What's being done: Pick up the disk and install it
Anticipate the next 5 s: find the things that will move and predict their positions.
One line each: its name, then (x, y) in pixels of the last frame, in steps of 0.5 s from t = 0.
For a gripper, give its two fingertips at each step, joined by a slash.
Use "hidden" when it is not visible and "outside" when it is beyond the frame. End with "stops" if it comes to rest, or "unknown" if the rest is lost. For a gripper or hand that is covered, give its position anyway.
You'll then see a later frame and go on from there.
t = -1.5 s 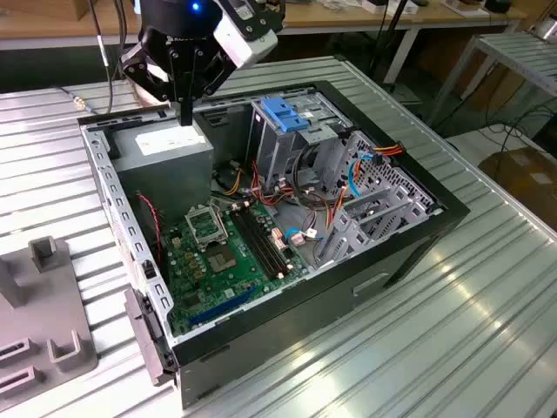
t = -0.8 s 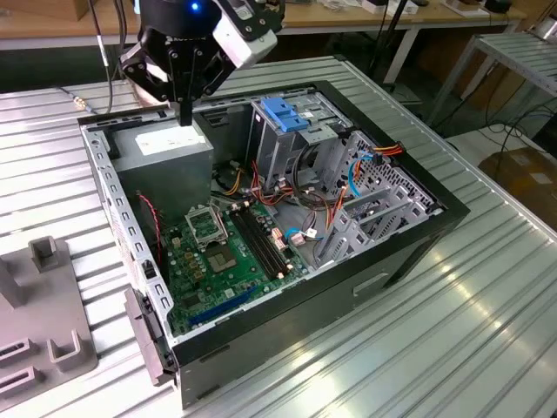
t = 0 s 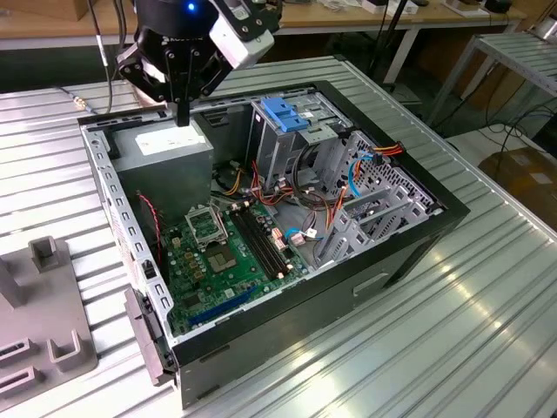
gripper: (186, 126)/(186, 126) (185, 126)/(184, 126) (182, 127)/(182, 127) (180, 127)/(180, 127) (178, 128)/(177, 128) (176, 128)/(175, 128) (173, 129)/(173, 129) (171, 129)/(171, 129) (168, 130)/(168, 130) (166, 130)/(165, 130) (163, 131)/(163, 131)

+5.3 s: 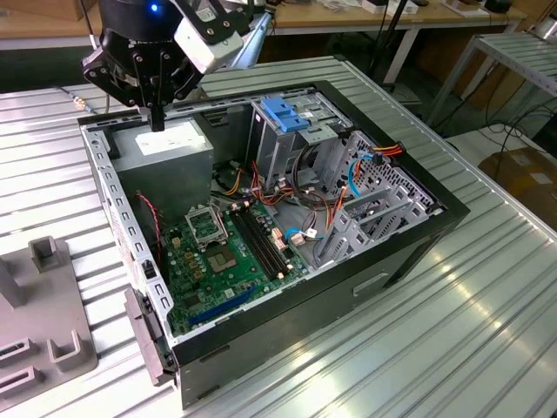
gripper: (162, 131)/(162, 131) (160, 132)/(159, 132) (157, 132)/(157, 133) (154, 133)/(153, 133) (151, 134)/(151, 134) (149, 134)/(149, 134) (147, 135)/(147, 135) (144, 136)/(143, 136) (141, 137)/(140, 137) (137, 137)/(137, 138) (134, 138)/(133, 138)

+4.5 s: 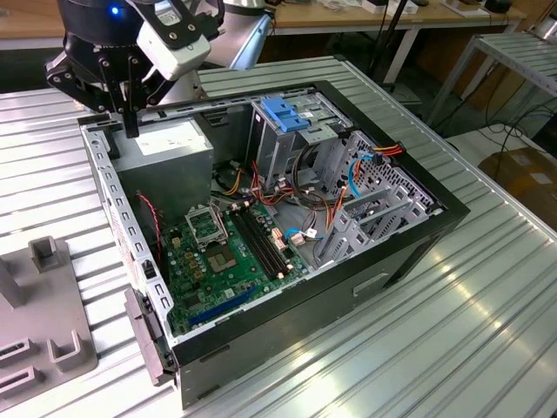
gripper: (137, 137)/(137, 138) (134, 138)/(133, 138) (128, 139)/(127, 139) (117, 141)/(117, 141) (99, 144)/(99, 144) (83, 146)/(82, 146) (66, 149)/(66, 149) (43, 153)/(42, 153) (24, 157)/(23, 157) (6, 161)/(6, 161) outside

